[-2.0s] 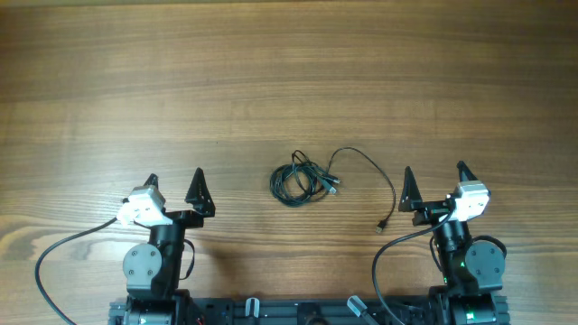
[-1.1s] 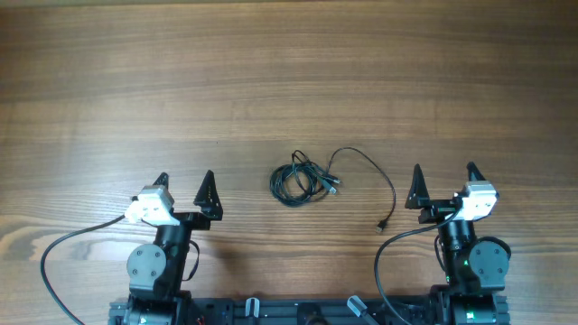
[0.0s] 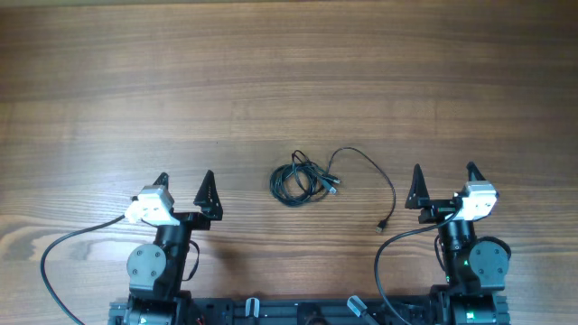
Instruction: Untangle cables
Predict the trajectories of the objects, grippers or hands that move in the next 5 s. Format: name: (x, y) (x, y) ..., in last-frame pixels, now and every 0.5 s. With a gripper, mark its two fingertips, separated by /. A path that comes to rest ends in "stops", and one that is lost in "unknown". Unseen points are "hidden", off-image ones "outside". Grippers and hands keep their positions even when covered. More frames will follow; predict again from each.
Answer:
black USB cable: (302, 181) (302, 181) (302, 181) (302, 181) (302, 181) (302, 181) (302, 181) (302, 182) (307, 184) (317, 187) (322, 188)
long black cable: (325, 183) (325, 183) (325, 183) (325, 183) (325, 183) (325, 183) (325, 183) (326, 185) (331, 187) (340, 185) (343, 184)
robot's left gripper: (167, 173)/(209, 171) (167, 173)/(209, 171) (168, 158)/(213, 170) (182, 114)/(229, 125) (285, 157)/(317, 165) (264, 179)/(306, 173) (259, 184)/(296, 173) (264, 190)/(292, 181) (280, 189)/(280, 188) (302, 205)/(302, 205) (294, 202)/(324, 186)

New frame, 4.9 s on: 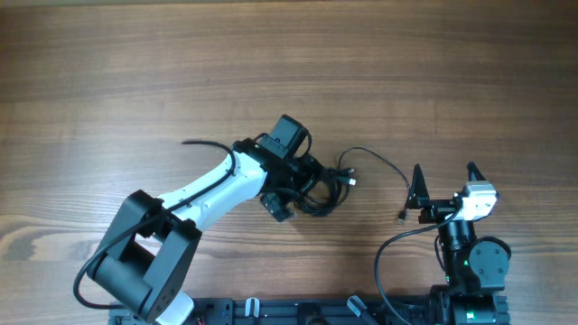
black USB cable: (322, 188) (322, 188) (322, 188) (306, 192) (281, 179) (272, 179) (281, 177) (297, 180) (312, 183) (316, 178) (321, 172)
long black cable: (343, 184) (343, 184) (343, 184) (333, 189) (299, 180) (286, 183) (293, 183) (306, 187) (317, 191) (320, 190) (323, 189)
robot's left gripper: (295, 211)/(325, 182) (280, 185)/(302, 184) (289, 190)/(302, 189) (292, 195)/(292, 195) (262, 166)/(262, 166) (243, 180)/(243, 180) (261, 174)/(262, 174) (271, 171)/(271, 171) (293, 181)/(293, 181) (313, 174)/(314, 174) (305, 164)/(308, 164)
robot's right gripper: (418, 166)/(468, 164) (418, 166)/(468, 164) (418, 166)/(468, 164) (418, 166)/(468, 164) (418, 166)/(468, 164) (422, 161)/(412, 176) (403, 171)/(399, 181) (373, 168)/(398, 172) (350, 182)/(363, 170) (342, 185)/(342, 185) (335, 175)/(335, 174)

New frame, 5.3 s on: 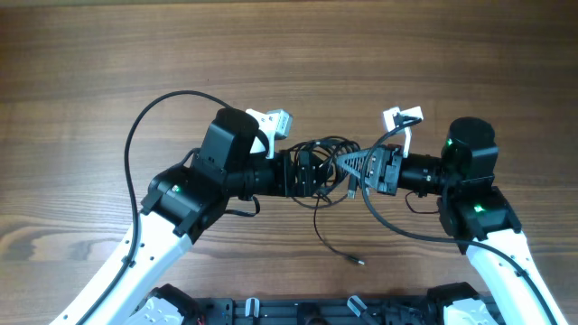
black USB cable: (323, 169) (332, 160) (340, 151) (347, 144) (346, 144) (348, 150) (346, 157) (335, 156) (322, 152) (307, 135) (302, 152)
long black cable: (325, 188) (332, 182) (338, 176) (343, 172) (342, 172) (342, 176) (337, 182) (326, 176) (312, 166) (298, 153) (287, 164)
robot's left gripper: (295, 170)/(332, 171) (280, 166)/(318, 152) (317, 211)/(341, 170) (338, 193)/(349, 145) (334, 196)/(347, 150) (326, 176)/(334, 143) (328, 158)/(328, 158) (301, 142)/(302, 142) (311, 132)/(311, 132) (300, 120)/(300, 120) (299, 131)/(299, 131)
robot's right gripper: (338, 159)/(339, 159) (351, 150)/(351, 151) (355, 147)/(355, 148) (356, 148)/(356, 149) (356, 148)/(356, 149) (353, 156)/(353, 157) (347, 162)/(348, 163) (367, 165)/(375, 171) (337, 158)/(348, 161) (350, 177)/(369, 191) (329, 166)/(348, 170)

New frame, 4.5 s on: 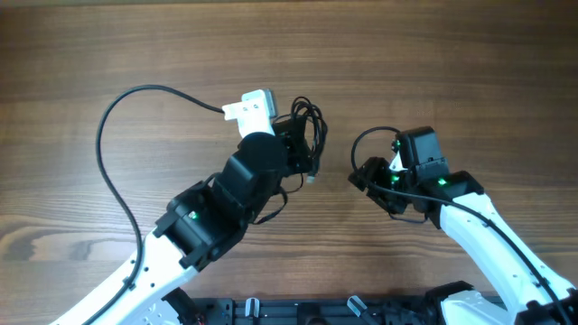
black USB cable: (307, 135) (302, 152) (297, 168) (296, 173) (295, 176) (294, 176) (294, 175) (294, 175) (267, 173) (256, 162) (249, 176)
long black cable: (298, 153) (287, 164) (277, 175) (274, 178) (273, 180) (273, 181) (274, 181) (275, 181) (254, 178) (248, 174) (245, 189)
robot's left gripper: (300, 120)/(300, 120) (299, 131)/(299, 131) (284, 135)/(313, 123) (250, 164)/(295, 147) (245, 163)/(260, 149) (268, 181)/(280, 170) (274, 184)/(284, 176) (281, 179)/(281, 179) (273, 139)/(273, 139) (255, 119)/(255, 119) (257, 103)/(257, 103)
robot's right gripper: (350, 177)/(369, 191) (329, 166)/(348, 170) (325, 169)/(347, 171) (330, 172)/(359, 181) (332, 167)/(359, 182) (333, 166)/(360, 182) (333, 166)/(360, 182) (333, 166)/(360, 182) (334, 172)/(362, 190) (281, 177)/(308, 176) (260, 151)/(278, 151)

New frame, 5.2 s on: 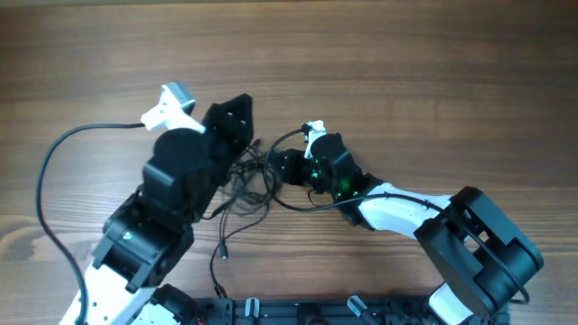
black USB cable: (244, 190) (242, 182) (238, 176) (234, 171) (251, 144) (255, 134) (254, 134) (285, 143) (353, 171) (350, 169) (348, 168)
long black cable: (241, 200) (242, 197) (238, 194) (234, 191) (237, 193) (238, 192) (239, 192) (323, 196) (373, 191) (368, 191) (365, 190)
robot's left gripper: (245, 95)/(245, 95) (180, 148)/(203, 106) (234, 166)/(238, 138) (215, 121)/(215, 121) (269, 89)/(269, 89) (263, 75)/(263, 75) (262, 77)/(262, 77) (175, 87)/(175, 87) (85, 107)/(85, 107) (161, 124)/(170, 102) (289, 129)/(309, 105)
robot's right gripper: (271, 157)/(275, 158) (285, 151)/(312, 158) (289, 167)/(317, 175) (286, 172)/(315, 177) (299, 185)/(329, 182) (245, 177)/(277, 167) (258, 164)/(258, 164) (393, 148)/(394, 149) (458, 157)/(459, 158) (407, 135)/(441, 156) (406, 141)/(440, 163)

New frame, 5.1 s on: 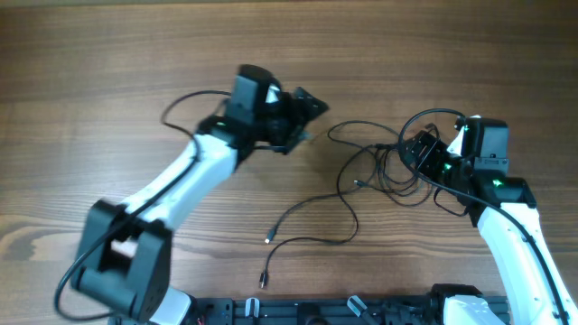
black USB cable: (348, 168) (348, 168) (349, 165) (323, 140) (310, 133) (300, 129) (249, 107) (125, 130) (87, 131) (34, 115) (27, 97)
long black cable: (365, 190) (365, 190) (365, 190) (345, 184) (339, 184) (336, 185) (336, 190) (340, 194) stops
robot's left gripper: (307, 131)/(327, 106) (328, 145)/(341, 127) (337, 142)/(337, 142) (310, 92)/(311, 92) (298, 93)/(298, 93) (277, 84)/(277, 84) (200, 52)/(200, 52) (54, 99)/(54, 99) (17, 81)/(17, 81) outside outside
robot's right gripper: (405, 145)/(439, 167) (404, 152)/(438, 175) (398, 154)/(431, 177) (382, 153)/(409, 164) (324, 150)/(360, 148) (336, 158)/(342, 155) (376, 169)/(376, 169) (387, 174)/(387, 174) (355, 169)/(392, 175) stops

